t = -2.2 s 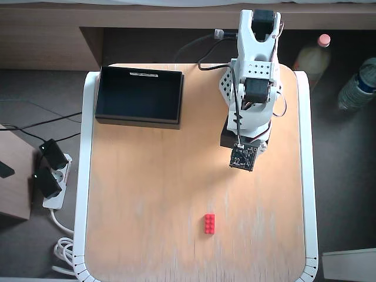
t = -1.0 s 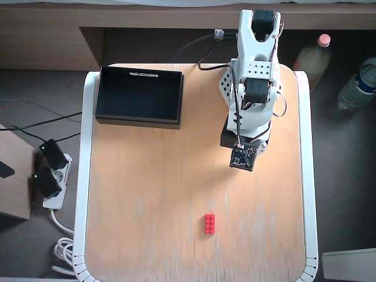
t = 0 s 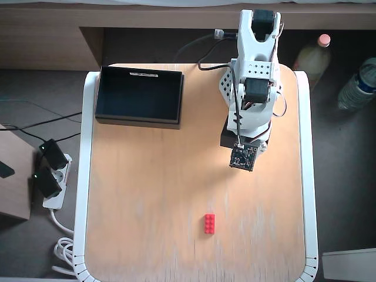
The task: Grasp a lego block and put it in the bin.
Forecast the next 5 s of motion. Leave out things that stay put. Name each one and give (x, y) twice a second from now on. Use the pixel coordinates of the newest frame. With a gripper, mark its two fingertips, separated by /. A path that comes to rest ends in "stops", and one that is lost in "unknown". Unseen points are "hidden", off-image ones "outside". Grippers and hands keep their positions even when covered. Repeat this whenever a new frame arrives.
white robot gripper: (240, 157)/(245, 158) (240, 157)/(245, 158) (240, 158)/(245, 158) (240, 161)/(245, 161) (238, 164)/(244, 163) (228, 177)/(237, 176) (211, 200)/(226, 199) (204, 213)/(222, 213) (204, 218)/(222, 218) (203, 222)/(220, 222) (204, 223)/(216, 223)

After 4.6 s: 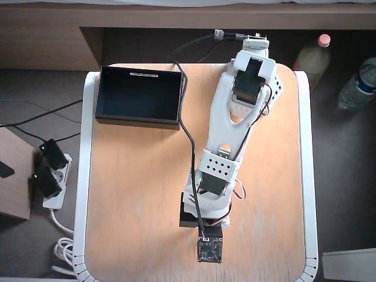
red lego block: hidden hidden hidden hidden hidden (133, 84) (131, 78) (128, 88) (113, 85) stops
white robot gripper: (203, 223)/(220, 223) (204, 223)/(215, 223) (195, 216)/(206, 217) (174, 176)/(184, 181) (148, 126)/(156, 134) (130, 79)/(135, 90) (129, 71)/(133, 83) (125, 76)/(130, 90) (120, 79)/(126, 99) (128, 136)/(139, 154) (178, 188)/(186, 190)

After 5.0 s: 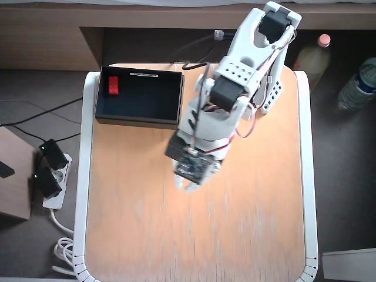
white robot gripper: (178, 188)/(186, 190) (200, 188)/(208, 189) (223, 188)/(230, 188) (237, 183)/(243, 182) (238, 172)/(244, 172) (239, 167)/(244, 167) stops

